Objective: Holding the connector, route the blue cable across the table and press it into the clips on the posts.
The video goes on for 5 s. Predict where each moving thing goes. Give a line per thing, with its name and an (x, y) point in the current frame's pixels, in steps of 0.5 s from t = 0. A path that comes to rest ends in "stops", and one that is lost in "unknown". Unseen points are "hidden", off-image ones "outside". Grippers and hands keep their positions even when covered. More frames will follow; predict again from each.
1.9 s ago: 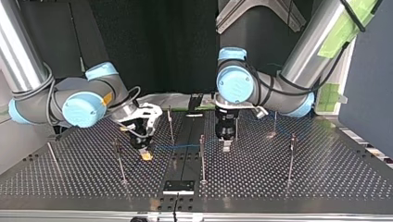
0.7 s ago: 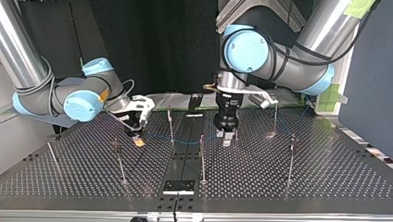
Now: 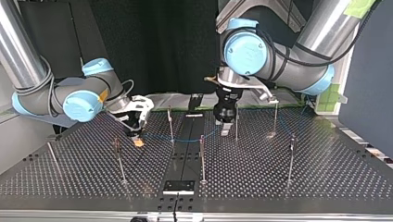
robot's left gripper: (222, 129) (224, 124) (207, 126) (182, 132) (162, 120) (152, 110) (165, 119) (174, 133) (178, 140) (180, 146) (183, 154)
robot's right gripper: (141, 138) (141, 138) (137, 139) (136, 139) stops

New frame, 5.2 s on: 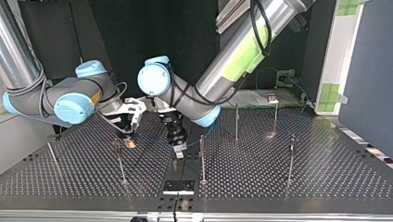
blue cable with connector: (233, 114) (233, 114) (231, 113) (230, 112) (229, 111) (226, 112) (224, 112) (222, 113) (219, 114) (217, 117) (214, 118)
robot's left gripper: (182, 153) (180, 149) (181, 141) (177, 139) (177, 129) (188, 114) (188, 99) (188, 92) (184, 99) (183, 114) (185, 125)
robot's right gripper: (134, 139) (134, 139) (128, 137) (127, 128) (133, 113) (134, 110) (139, 107) (141, 105) (137, 108) (135, 109) (128, 114)

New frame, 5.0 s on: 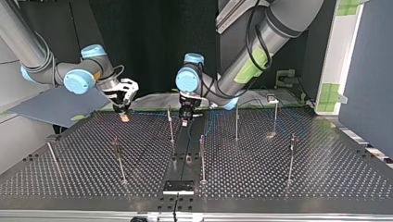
robot's left gripper: (185, 125) (191, 126) (190, 117) (181, 112) (164, 100) (154, 96) (158, 96) (155, 101) (149, 113) stops

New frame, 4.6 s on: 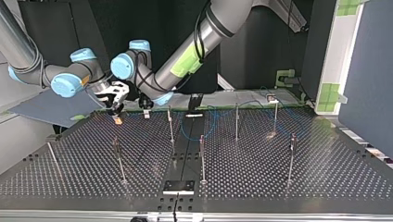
blue cable with connector: (212, 118) (212, 118) (212, 118) (212, 119) (211, 119) (208, 121) (203, 123) (200, 124) (197, 125) stops
robot's left gripper: (148, 114) (147, 113) (149, 113) (150, 115) (148, 117) (147, 118) (138, 126) (130, 135) (131, 142) (139, 152) (136, 151)
robot's right gripper: (122, 117) (121, 118) (121, 118) (121, 118) (121, 118) (110, 127) (96, 133) (88, 136) (85, 140) (82, 146) (81, 148)

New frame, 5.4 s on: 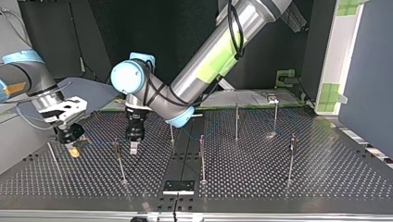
robot's left gripper: (134, 149) (136, 139) (126, 127) (139, 127) (141, 127) (146, 120) (154, 110) (162, 100) (169, 91) (176, 82) (184, 73)
robot's right gripper: (81, 148) (83, 147) (84, 147) (85, 147) stops

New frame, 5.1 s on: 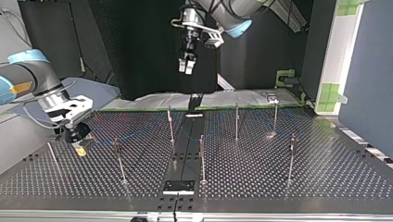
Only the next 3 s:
robot's left gripper: (186, 72) (193, 63) (201, 54) stops

